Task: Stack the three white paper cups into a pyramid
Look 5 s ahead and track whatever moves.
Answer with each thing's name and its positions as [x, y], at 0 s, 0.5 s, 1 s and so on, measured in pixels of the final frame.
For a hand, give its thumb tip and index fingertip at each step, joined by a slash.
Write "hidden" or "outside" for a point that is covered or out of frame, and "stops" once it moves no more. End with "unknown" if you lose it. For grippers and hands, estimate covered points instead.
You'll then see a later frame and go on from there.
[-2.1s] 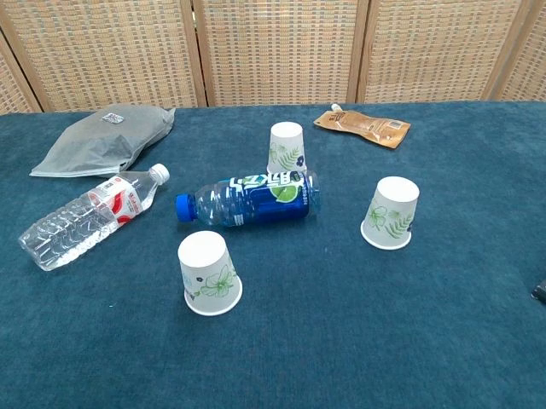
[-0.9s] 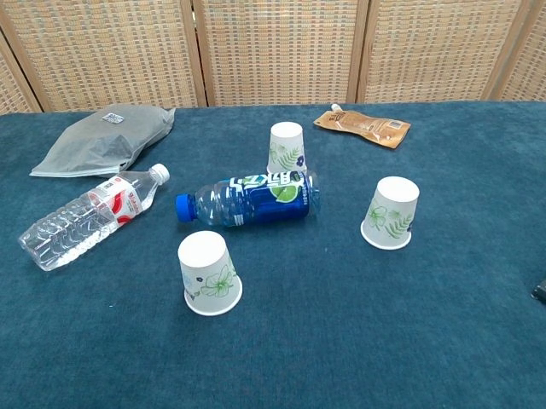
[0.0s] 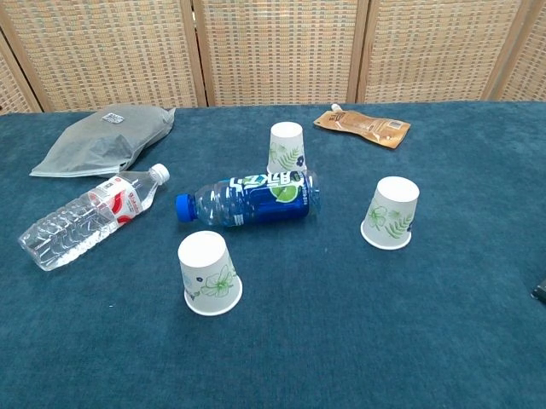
white paper cup with flower print: [210, 273] [210, 273] [210, 273] [210, 273] [220, 269] [264, 250] [314, 230] [339, 211] stops
left robot hand: outside [86, 241]/[144, 170] [136, 257]/[190, 193] [180, 276]/[226, 221] [201, 274]/[231, 233] [248, 254]/[275, 212] [303, 234]/[323, 194] [330, 215]/[346, 175] [336, 216]/[352, 175] [342, 222]/[370, 142] [242, 148]/[276, 49]

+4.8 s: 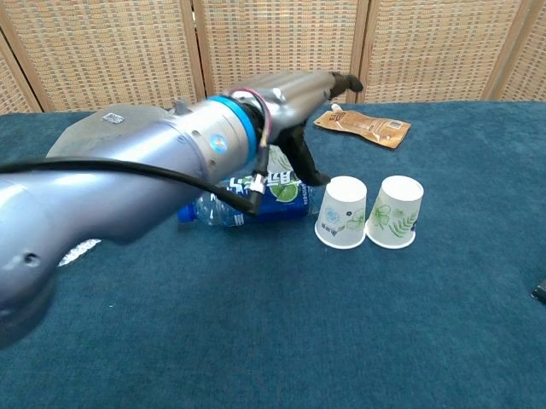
white paper cup with fern print: [287, 152] [287, 152] [287, 152] [287, 152] [287, 152] [287, 152] [287, 152] [287, 152] [287, 152] [286, 153] [282, 123]
left robot hand: [328, 179]/[360, 89] [156, 117]/[191, 10] outside outside outside outside outside outside outside outside outside
right robot hand: outside outside outside outside [362, 130]/[317, 51] [317, 127]/[282, 65] [301, 138]/[275, 88] [292, 153]/[268, 109] [298, 157]/[277, 121] [290, 159]/[275, 125] [288, 130]/[271, 92]

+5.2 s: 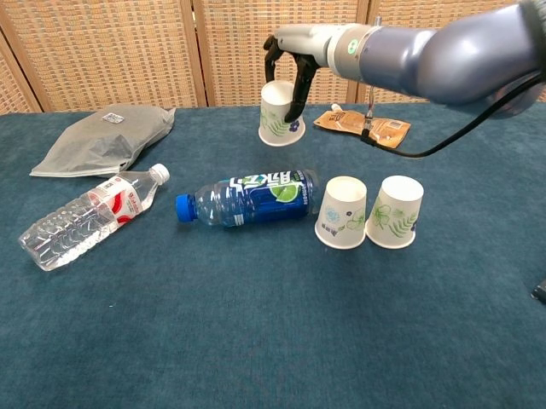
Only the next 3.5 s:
white paper cup with fern print: [281, 113] [346, 94] [392, 116] [388, 144] [385, 158] [382, 162] stops
right robot hand: [288, 120]/[270, 81] [356, 102]/[337, 55] [404, 124]/[383, 76] [402, 153]/[379, 105] [397, 167]/[375, 120] [395, 168]/[364, 115] [436, 149]/[394, 74] outside

